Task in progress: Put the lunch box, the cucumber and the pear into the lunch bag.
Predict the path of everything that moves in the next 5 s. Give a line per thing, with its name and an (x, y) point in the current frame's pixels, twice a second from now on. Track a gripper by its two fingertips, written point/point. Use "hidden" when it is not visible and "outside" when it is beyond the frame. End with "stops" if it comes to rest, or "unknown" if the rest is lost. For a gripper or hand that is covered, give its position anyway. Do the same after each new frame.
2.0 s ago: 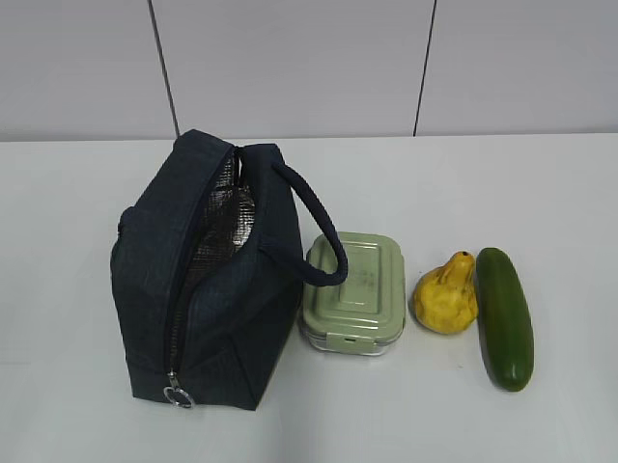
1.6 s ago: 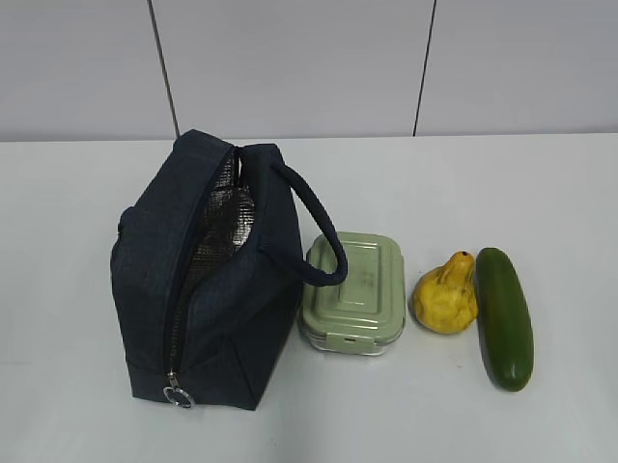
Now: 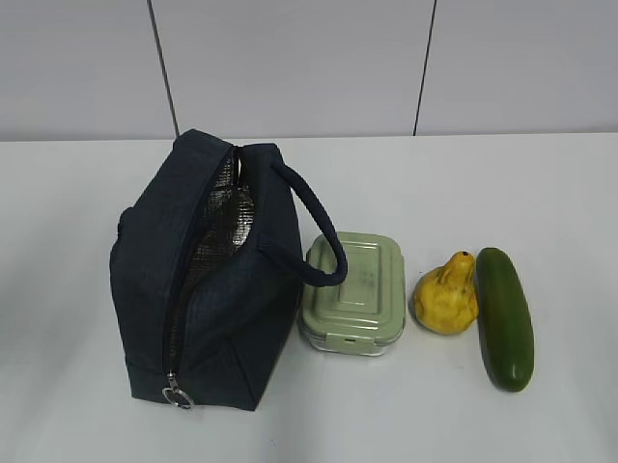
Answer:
dark blue lunch bag: (210, 274) (210, 274) (210, 274) (216, 276) (215, 272) (214, 272) (214, 271) (214, 270) (214, 269) (214, 266) (215, 261)
green cucumber: (505, 319) (505, 319) (505, 319) (505, 319) (505, 319) (505, 319) (505, 319) (498, 320) (495, 191) (417, 87) (286, 110)
robot's left gripper: outside (96, 172)/(112, 167) (111, 225)/(132, 229) (146, 262)/(165, 264) (158, 261)/(158, 261) (159, 260)/(159, 260) (159, 259)/(159, 259) (160, 257)/(160, 257) (160, 257)/(160, 257) (161, 250)/(162, 250) (160, 235)/(161, 235)
robot's right gripper: outside (605, 275)/outside (550, 267)/(579, 276) (537, 265)/(565, 274) (523, 275)/(550, 285) (492, 271)/(536, 289) (486, 291)/(530, 308) (470, 309)/(510, 319) (494, 302)/(524, 307) (412, 32)/(437, 49) (181, 103)/(216, 113)

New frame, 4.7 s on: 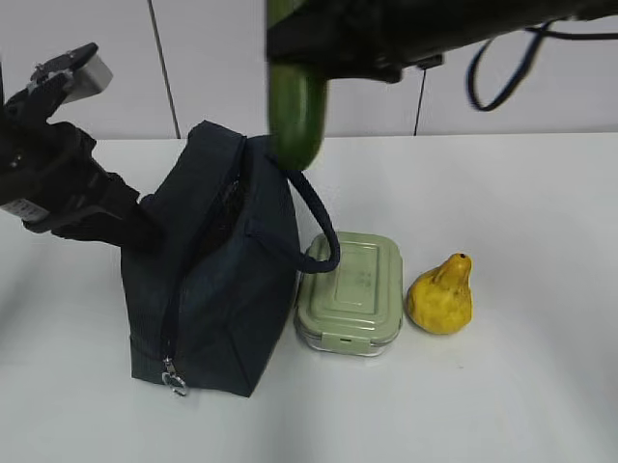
dark blue lunch bag: (214, 263) (215, 259) (216, 255) (215, 253) (212, 252) (209, 252) stops
green cucumber: (296, 77) (278, 136) (260, 195) (251, 224) (241, 236) (207, 255) (235, 253) (246, 253) stops
robot's left gripper: (161, 244)/(161, 244) (161, 235)/(161, 235) (147, 222)/(147, 222) (146, 216)/(146, 216) stops
robot's right gripper: (279, 47)/(309, 62) (180, 140)/(213, 145) (216, 208)/(248, 206) (242, 242)/(273, 238) (210, 220)/(254, 215) (222, 226)/(261, 217) (332, 125)/(357, 117) (367, 121)/(385, 112) (418, 192)/(441, 185) (437, 208)/(453, 204) (463, 274)/(503, 261)

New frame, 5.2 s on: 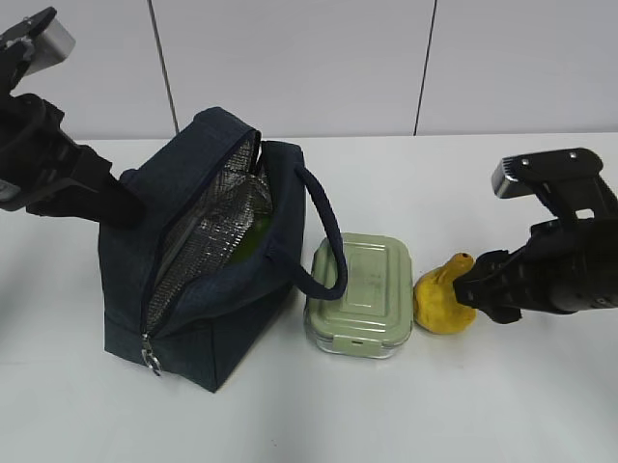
yellow pear: (445, 296) (445, 296) (445, 296) (446, 296) (434, 210) (280, 89) hidden hidden hidden hidden hidden
robot's right gripper: (457, 293)/(500, 280) (436, 283)/(480, 278) (422, 280)/(464, 278) (425, 279)/(459, 277) (429, 208)/(449, 207) (279, 38)/(299, 41) (226, 175)/(245, 171) (200, 174)/(247, 167) (326, 119)/(371, 133) (377, 238)/(419, 257) (372, 268)/(408, 290)

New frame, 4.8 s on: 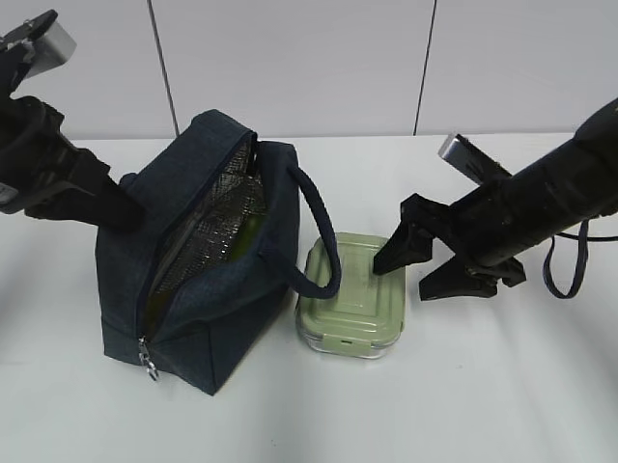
pale green lunch box: (351, 295) (350, 295) (350, 295) (349, 294) (342, 294) (344, 214) (347, 119) (351, 24) (262, 62) (259, 187) (266, 221)
robot's right gripper: (375, 267)/(416, 289) (366, 272)/(400, 294) (365, 273)/(398, 293) (367, 278)/(396, 300) (362, 285)/(382, 303) (375, 273)/(392, 287) (402, 119)/(414, 139) (388, 6)/(399, 33) (277, 47)/(300, 68) (277, 184)/(300, 198) (298, 232)/(322, 242)

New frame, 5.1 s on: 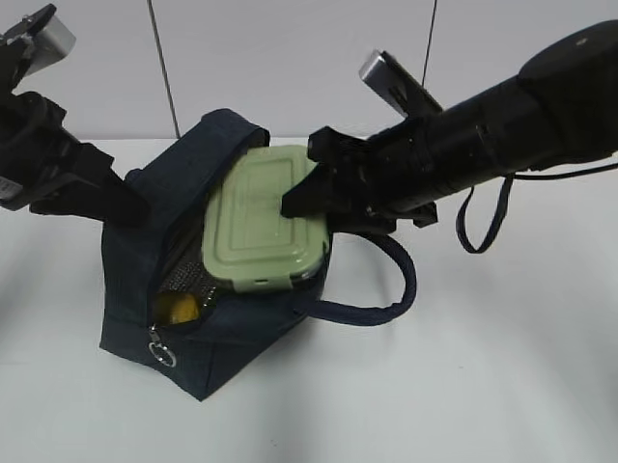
dark blue lunch bag: (210, 258) (202, 256) (199, 254) (198, 254) (199, 254) (200, 254) (219, 256) (252, 260) (304, 249) (321, 247) (327, 255)
pale green lunch box: (266, 219) (225, 224) (204, 228) (200, 230) (200, 230) (205, 230) (226, 233) (261, 238) (310, 234) (326, 236) (328, 239)
robot's left gripper: (145, 216)/(145, 216) (145, 215)/(145, 215) (145, 218)/(145, 218) (145, 218)/(145, 218) (144, 218)/(144, 218) (144, 217)/(144, 217) (146, 220)/(146, 220) (190, 207)/(190, 207) (236, 194)/(237, 194) (259, 196)/(259, 196) (247, 202)/(271, 200)
robot's right gripper: (288, 211)/(311, 223) (217, 201)/(242, 213) (205, 228)/(241, 240) (207, 193)/(253, 201) (270, 175)/(313, 173) (241, 209)/(283, 211) (280, 207)/(281, 207) (330, 222)/(331, 222) (396, 213)/(397, 213) (383, 210)/(388, 210) (359, 209)/(408, 209)

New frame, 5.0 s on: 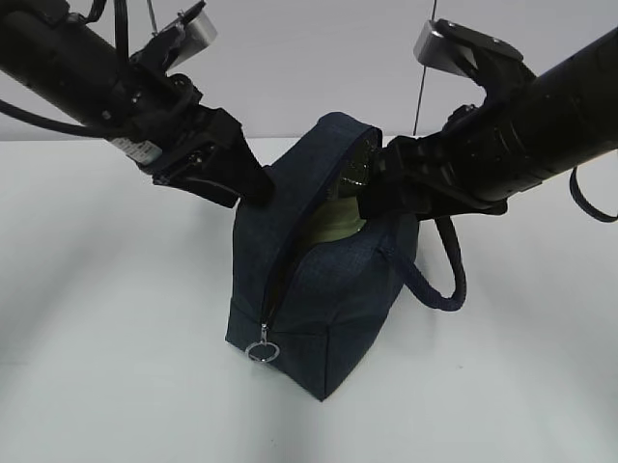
robot's left gripper: (248, 201)/(271, 198) (227, 140)/(254, 140) (180, 64)/(205, 68) (197, 54)/(212, 53) (196, 54)/(212, 53) (196, 54)/(212, 53) (194, 62)/(210, 62) (193, 68)/(209, 68) (193, 68)/(209, 68) (184, 80)/(199, 83) (171, 149)/(186, 159)
robot's right gripper: (359, 209)/(407, 210) (383, 174)/(433, 170) (404, 207)/(451, 197) (408, 193)/(444, 185) (417, 144)/(454, 135) (490, 238)/(531, 221) (463, 344)/(496, 318) (446, 353)/(474, 327) (371, 366)/(399, 347) (318, 461)/(342, 428) (289, 421)/(312, 387)

